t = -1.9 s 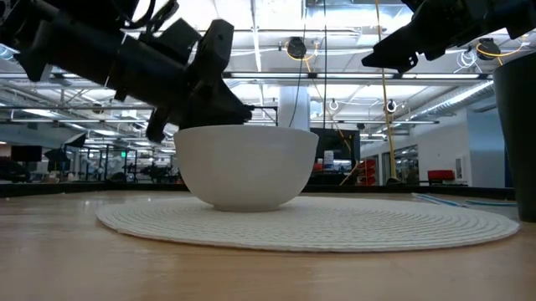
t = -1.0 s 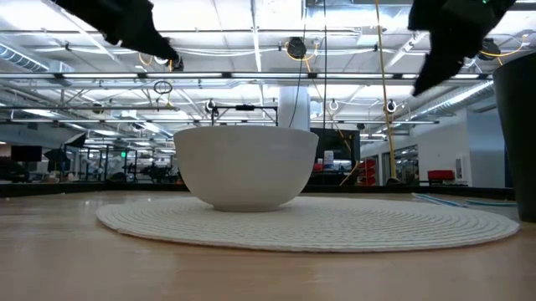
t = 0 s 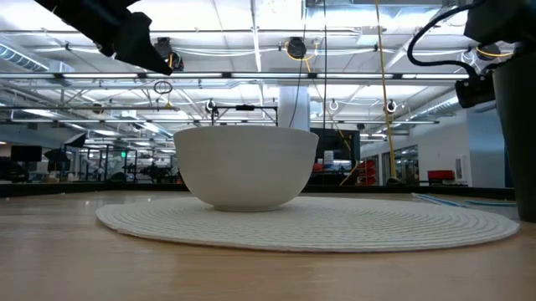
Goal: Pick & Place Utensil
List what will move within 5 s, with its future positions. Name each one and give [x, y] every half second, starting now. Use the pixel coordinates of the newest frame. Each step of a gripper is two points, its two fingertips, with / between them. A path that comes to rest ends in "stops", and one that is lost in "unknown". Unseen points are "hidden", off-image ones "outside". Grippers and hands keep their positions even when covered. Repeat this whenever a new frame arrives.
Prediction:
robot's right gripper: [518, 182]/[520, 181] [534, 197]/[533, 194] outside outside outside outside outside outside outside outside outside

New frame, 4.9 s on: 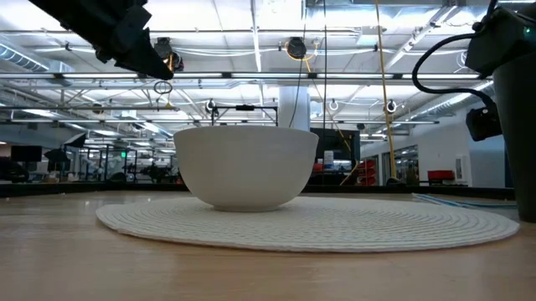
teal-handled fork: [502, 205] [495, 199] [477, 183] [442, 150] [408, 117] [361, 57] [320, 23] [286, 64] [273, 68] [260, 72] [247, 75]
blue wrapped straw: [440, 200] [431, 200] [426, 200] stops
robot's left gripper: [170, 76]/[173, 75] [165, 87]/[168, 88] [165, 87]/[169, 87] [168, 83]/[172, 83] [168, 83]/[172, 83] [168, 83]/[172, 83] [168, 83]/[172, 82] [170, 81]/[174, 80] [170, 81]/[174, 79] [180, 73]/[183, 70] [236, 60]/[237, 54]
robot's right gripper: outside [519, 218]/[519, 218] [490, 201]/[490, 201] [445, 177]/[445, 177] [399, 127]/[399, 127] [355, 66]/[355, 66] [314, 32]/[314, 32] [284, 78]/[284, 78] [252, 97]/[252, 97] [246, 108]/[246, 108] [246, 100]/[246, 100]

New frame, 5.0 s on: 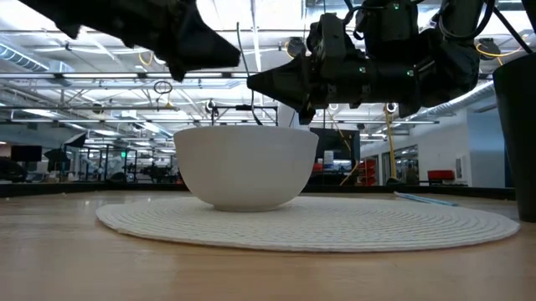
teal-handled fork: [247, 75] [249, 79] [249, 80] [249, 78] [251, 74] [245, 86] [242, 103] [243, 122] [244, 141] hidden hidden
robot's left gripper: [236, 60]/[237, 54] [249, 62]/[251, 56] [249, 61]/[250, 60] [250, 60]/[250, 59] [252, 51]/[252, 51] [247, 64]/[247, 64] [251, 93]/[251, 93] [258, 114]/[259, 113] [255, 124]/[256, 120] stops
robot's right gripper: [246, 100]/[246, 100] [247, 103]/[247, 103] [248, 105]/[248, 105] [247, 104]/[248, 105] [247, 80]/[247, 92] [272, 60]/[268, 73] [331, 24]/[325, 38] [364, 21]/[358, 34] [363, 28]/[357, 40] [364, 30]/[358, 41] [367, 51]/[361, 60]

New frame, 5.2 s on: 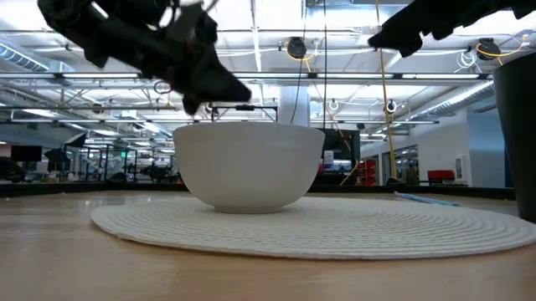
tall black cup: [526, 135] [526, 135] [526, 135] [527, 135] [529, 135] [533, 135] [531, 131] [525, 125] [487, 102] [450, 79] [411, 66]
robot's left gripper: [249, 100]/[249, 97] [189, 81]/[190, 79] [179, 76]/[180, 75] [180, 73]/[181, 72] [180, 74]/[181, 72] [179, 75]/[181, 74] stops
robot's right gripper: [377, 41]/[366, 53] [452, 39]/[428, 63] [513, 85]/[486, 107] [524, 103]/[500, 122] [528, 117]/[509, 130] [519, 123]/[516, 124] [517, 123]/[516, 124] [518, 116]/[517, 116] [475, 46]/[475, 46] [430, 31]/[430, 31] [379, 78]/[379, 78]

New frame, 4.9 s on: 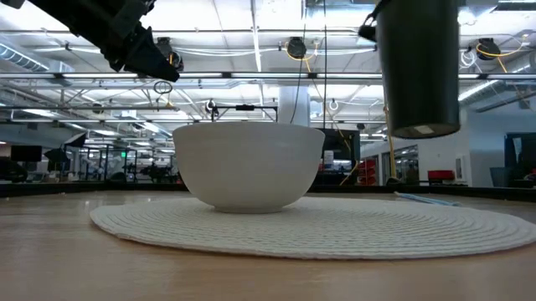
tall black cup: [420, 60] [379, 91] [365, 115] [368, 129] [369, 136] [372, 142] stops
robot's left gripper: [178, 78]/[179, 77] [178, 78]/[179, 77] [177, 78]/[178, 77] [175, 93]/[177, 92] [179, 87]/[180, 85] stops
robot's right gripper: [387, 69]/[387, 69] [353, 99]/[353, 99] [340, 122]/[340, 122] [339, 122]/[339, 122] [343, 135]/[343, 135] [343, 135]/[342, 135] [342, 124]/[337, 128] [340, 97]/[332, 106] [355, 64]/[346, 76] [383, 55]/[385, 61] [393, 127]/[400, 129]

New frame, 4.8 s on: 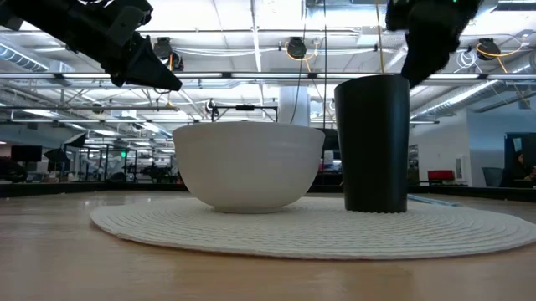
blue wrapped straw: [426, 200] [426, 200] [426, 200] [426, 200] [439, 201] [471, 201] [474, 199] [477, 189] [458, 163] [436, 136] [405, 101]
robot's right gripper: [394, 97]/[397, 100] [393, 148]/[406, 150] [388, 177]/[404, 178] [394, 199]/[412, 199] [403, 208]/[415, 208] [415, 210]/[416, 210] [416, 211]/[416, 211] [411, 195]/[411, 195] [388, 144]/[388, 144] [363, 94]/[363, 94] [353, 51]/[353, 51]

